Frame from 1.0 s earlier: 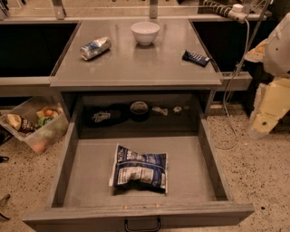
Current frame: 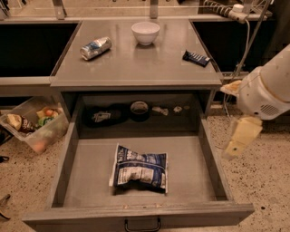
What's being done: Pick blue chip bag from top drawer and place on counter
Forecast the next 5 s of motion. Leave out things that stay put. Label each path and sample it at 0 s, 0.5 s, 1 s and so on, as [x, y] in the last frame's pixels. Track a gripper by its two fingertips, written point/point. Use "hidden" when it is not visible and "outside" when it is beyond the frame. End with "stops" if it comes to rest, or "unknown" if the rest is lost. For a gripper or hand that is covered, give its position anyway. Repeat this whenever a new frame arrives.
blue chip bag: [139, 170] [139, 170] [139, 170] [139, 170] [139, 170] [139, 170] [139, 170] [139, 170] [139, 170] [137, 169] [133, 154]
robot gripper: [221, 89]/[227, 158] [208, 99]/[215, 164] [194, 110]/[202, 171] [176, 122]/[182, 181] [146, 137]/[149, 198] [147, 134]/[146, 195] [145, 133]/[141, 192] [142, 134]/[135, 189] [143, 141]/[133, 191] [139, 147]/[130, 183] [133, 137]/[126, 165]

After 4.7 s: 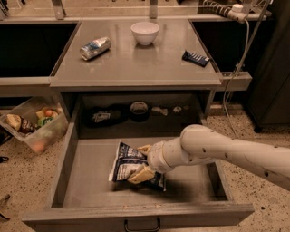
blue chip bag: [137, 168] [131, 147] [125, 126] [114, 104] [114, 94] [114, 80] [115, 53] [121, 37] [133, 50] [140, 61] [139, 62]
robot gripper: [137, 150]/[129, 180] [131, 130]/[124, 157] [124, 111]/[119, 134] [114, 87]/[107, 113] [114, 76]/[106, 103] [114, 62]/[106, 88] [116, 36]/[108, 61] [123, 22]/[114, 44] [136, 37]/[126, 55] [143, 50]/[133, 66] [143, 51]/[133, 67]

